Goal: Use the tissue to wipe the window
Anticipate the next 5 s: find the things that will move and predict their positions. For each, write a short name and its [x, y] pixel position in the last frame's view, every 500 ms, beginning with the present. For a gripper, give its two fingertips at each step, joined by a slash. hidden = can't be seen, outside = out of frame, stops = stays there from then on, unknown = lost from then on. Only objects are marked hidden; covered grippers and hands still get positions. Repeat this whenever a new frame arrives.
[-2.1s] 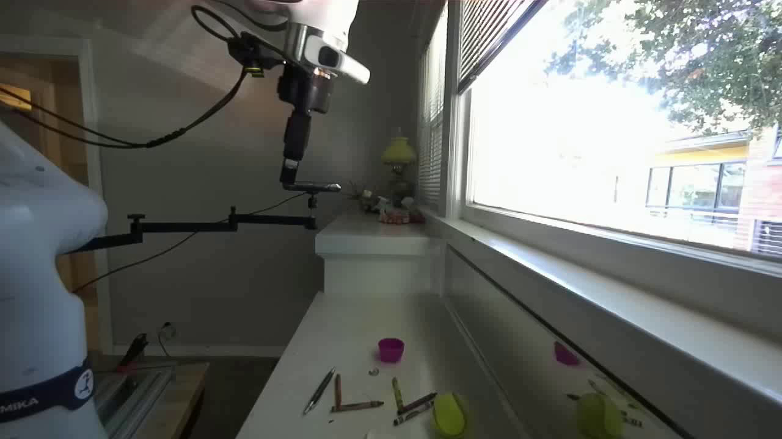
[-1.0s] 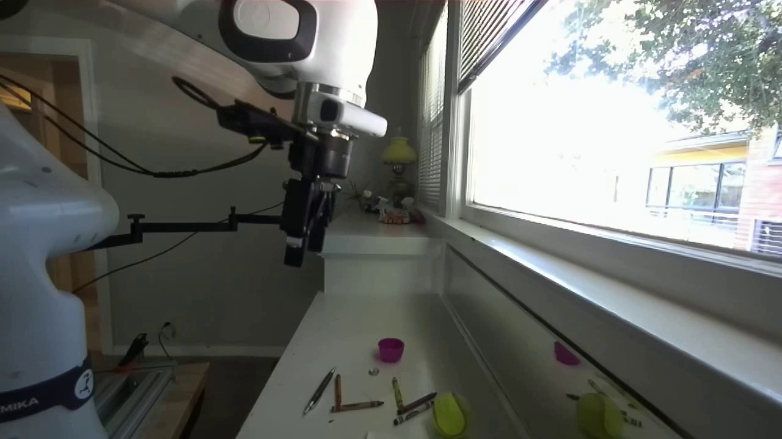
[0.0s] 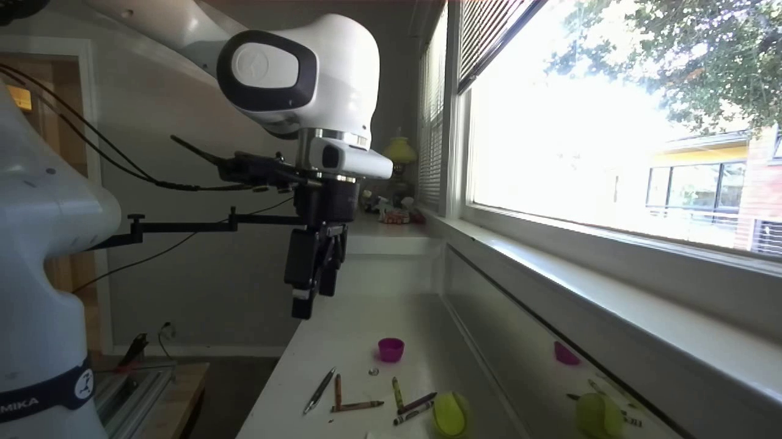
gripper: [302, 317]/[326, 297] [331, 378]/[351, 345] outside/[374, 400] outside/[378, 411] outside/[395, 424] outside/[405, 437] outside outside outside outside outside

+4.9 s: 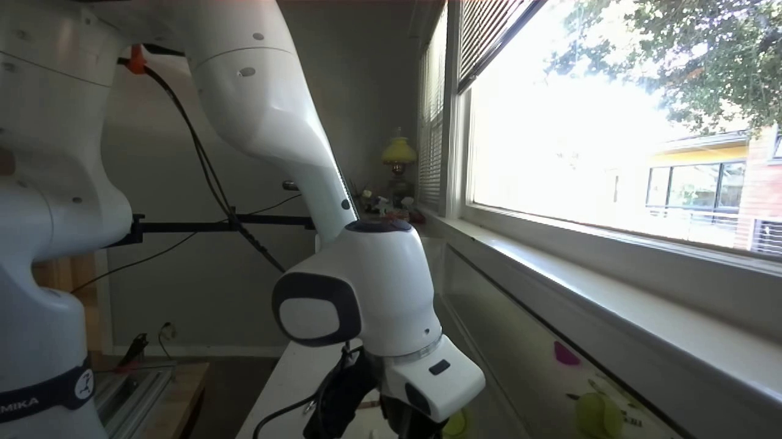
white tissue: hidden [528, 429] [499, 364] [464, 285] [479, 239] [516, 205] [555, 184] [594, 170] [633, 156] [627, 143] [622, 129]
gripper: outside outside [495, 338]/[495, 338] [464, 251]/[464, 251] [460, 219]/[460, 219] [501, 164]/[500, 164] [549, 138]/[549, 138] [596, 129]/[596, 129] [632, 111]/[632, 111] [642, 107]/[641, 107] [634, 89]/[634, 89]

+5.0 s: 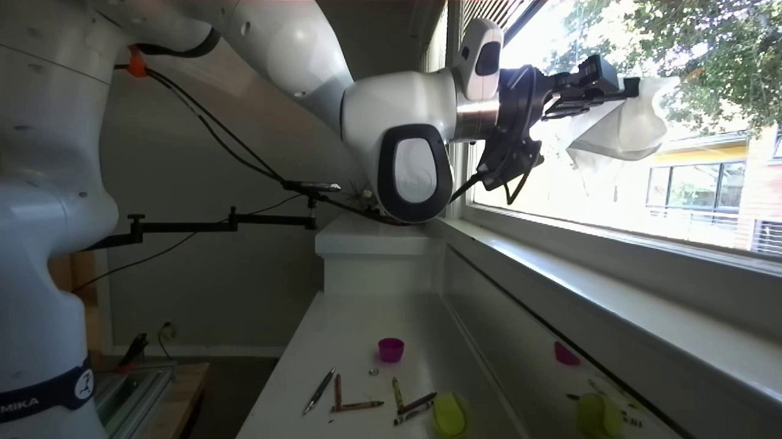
white tissue: [622, 129] [606, 100] [599, 101] [595, 112] [594, 154] [593, 195] [640, 156] [686, 113] [668, 92] [650, 71] [631, 88]
gripper: [634, 89]/[634, 89] [618, 62]/[618, 62] [614, 65]/[613, 65] [611, 76]/[611, 76] [607, 126]/[606, 126] [613, 156]/[613, 156] [662, 132]/[661, 132] [704, 59]/[703, 59] [677, 23]/[677, 23] [664, 29]/[663, 29] [648, 48]/[648, 49]

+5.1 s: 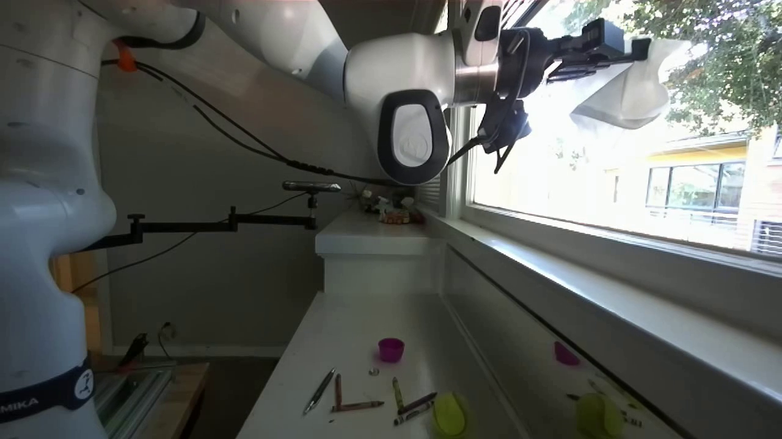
white tissue: [628, 90] [598, 135] [570, 185] [543, 201] [501, 198] [448, 218] [437, 257] [426, 310] [411, 364] [408, 404] [431, 428]
gripper: [646, 51]/[646, 52] [621, 97]/[620, 98] [595, 150]/[595, 150] [563, 169]/[563, 169] [513, 164]/[513, 164] [461, 189]/[461, 189] [458, 231]/[458, 231] [448, 284]/[448, 284] [432, 338]/[432, 337] [416, 393]/[416, 393] outside/[414, 438]

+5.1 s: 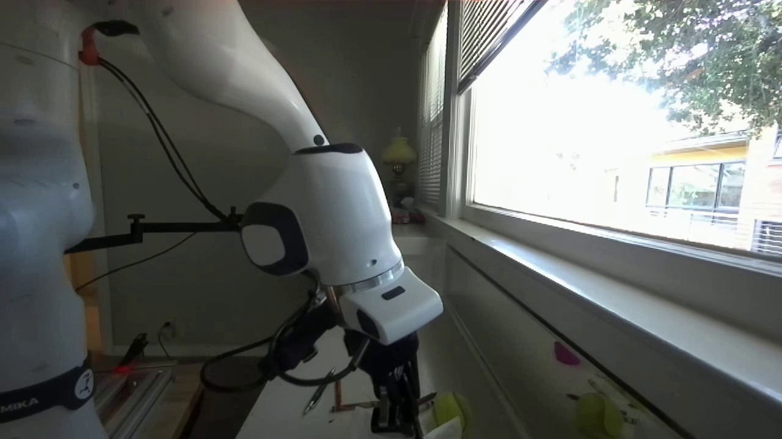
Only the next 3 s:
gripper: outside outside outside outside/[450, 399] [450, 399]/[438, 359] [424, 312]/[421, 288] [420, 306]/[418, 282]

